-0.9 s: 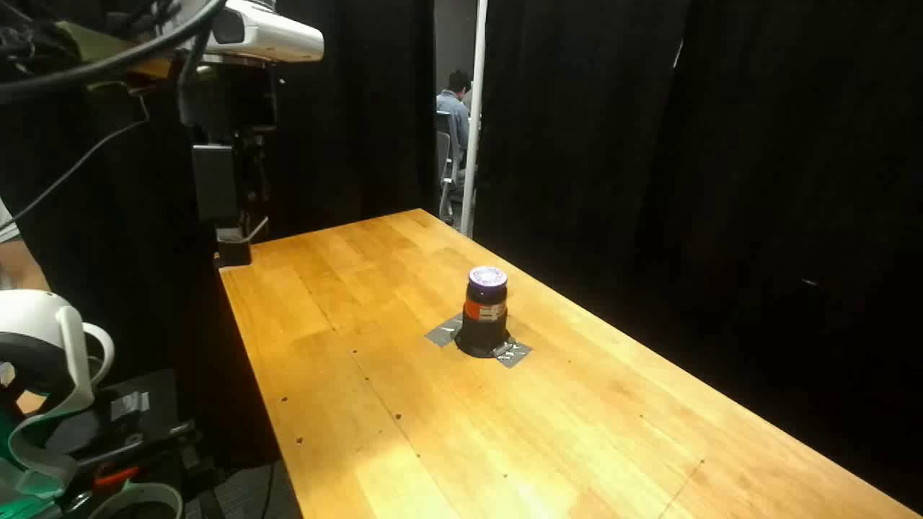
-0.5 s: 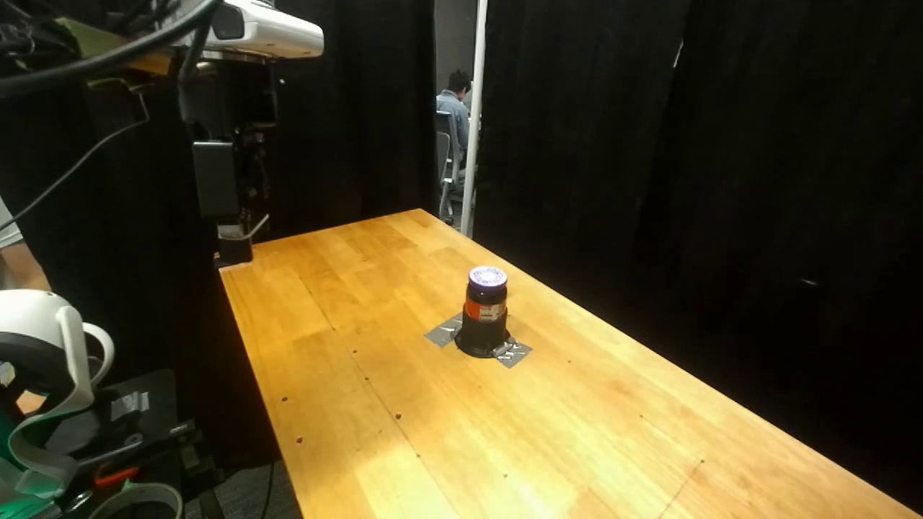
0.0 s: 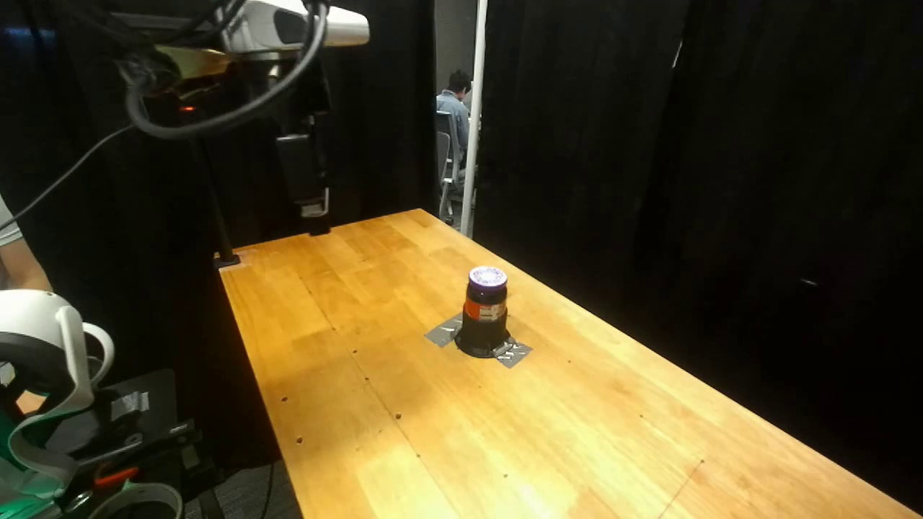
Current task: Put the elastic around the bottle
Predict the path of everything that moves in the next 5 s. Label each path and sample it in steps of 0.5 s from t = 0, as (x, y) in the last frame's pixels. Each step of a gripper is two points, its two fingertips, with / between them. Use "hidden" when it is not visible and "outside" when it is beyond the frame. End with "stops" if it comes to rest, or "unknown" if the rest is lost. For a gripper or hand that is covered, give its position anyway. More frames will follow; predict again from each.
beige rubber band: (317, 205) (416, 219) (464, 244) (487, 274) (496, 292) (493, 300) (489, 294) (486, 297) (480, 304) (470, 301) (471, 295)
gripper: (324, 232)/(324, 205) (430, 226)/(417, 199) (491, 258)/(476, 231) (506, 288)/(493, 260) (510, 301)/(498, 273) (507, 311)/(498, 282) (487, 310)/(481, 283) (473, 314)/(468, 286) (464, 320)/(459, 290) (455, 314)/(453, 298) (447, 298)/(447, 295)

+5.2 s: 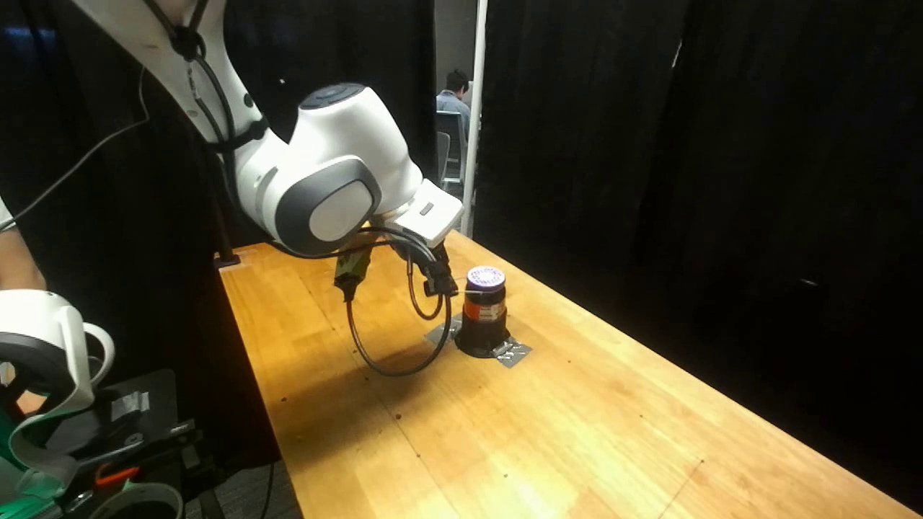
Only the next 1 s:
gripper: (450, 293)/(449, 289) (452, 288)/(451, 284) (440, 273)/(439, 268)

